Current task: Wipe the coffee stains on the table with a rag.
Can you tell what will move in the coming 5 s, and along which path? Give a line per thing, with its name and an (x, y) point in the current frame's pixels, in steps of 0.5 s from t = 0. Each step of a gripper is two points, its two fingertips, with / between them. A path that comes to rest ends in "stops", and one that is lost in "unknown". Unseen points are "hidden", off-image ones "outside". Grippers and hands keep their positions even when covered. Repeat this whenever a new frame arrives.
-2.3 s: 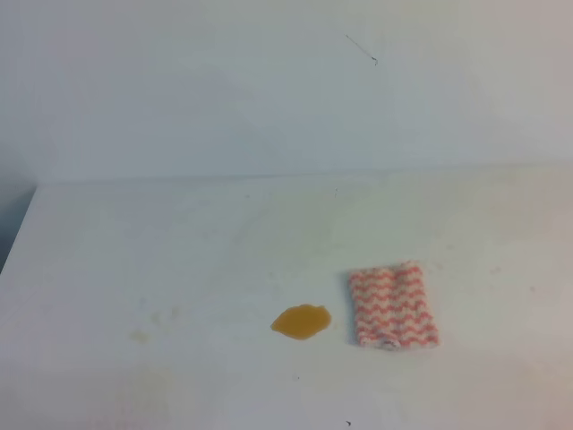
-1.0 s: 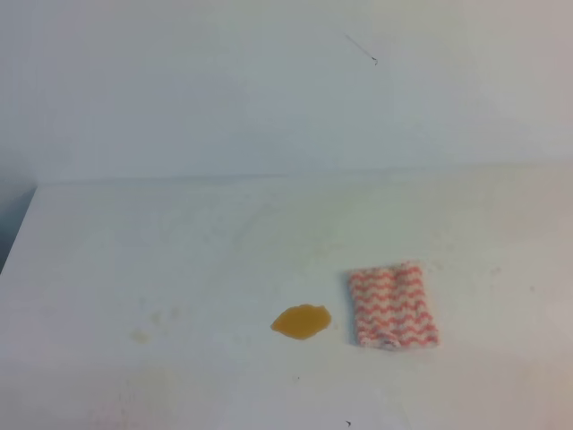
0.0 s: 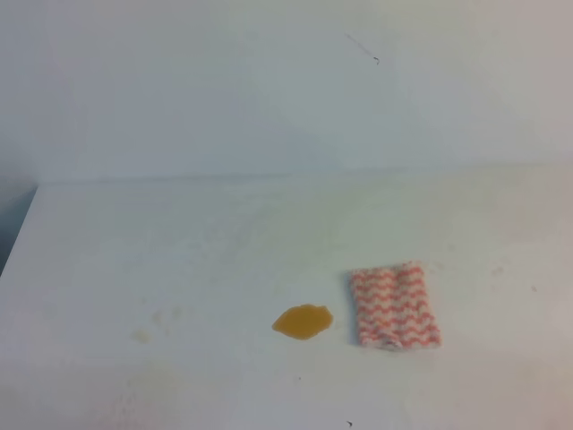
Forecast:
pink and white zigzag rag: (393, 307) (393, 307) (393, 307) (393, 307) (393, 307) (393, 307) (393, 307) (393, 307) (393, 307) (343, 302) (301, 314)
robot's right gripper: outside outside outside outside outside outside (509, 232)/(519, 231) (373, 292)/(408, 280) (377, 337)/(398, 328) (367, 317)/(367, 317) (277, 314)/(277, 314)

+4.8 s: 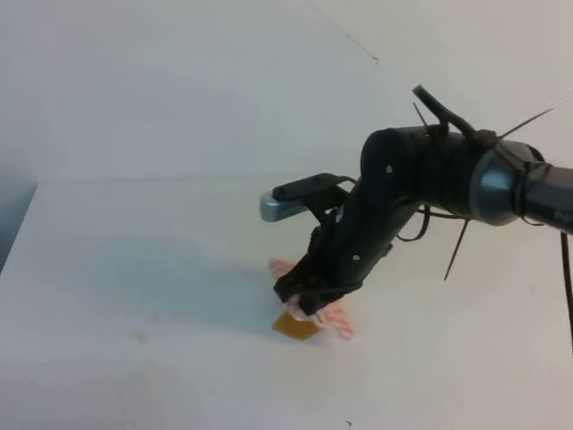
pink and white zigzag rag: (312, 298) (283, 339) (313, 321) (377, 284) (429, 238) (450, 248) (454, 300) stops
robot's right gripper: (309, 298)/(310, 298) (283, 350)/(283, 350) (321, 337)/(321, 337) (382, 291)/(382, 291) (442, 218)/(444, 217) (458, 205)/(468, 201) (438, 214)/(490, 198) (471, 215)/(478, 213) (526, 159)/(527, 159) outside outside

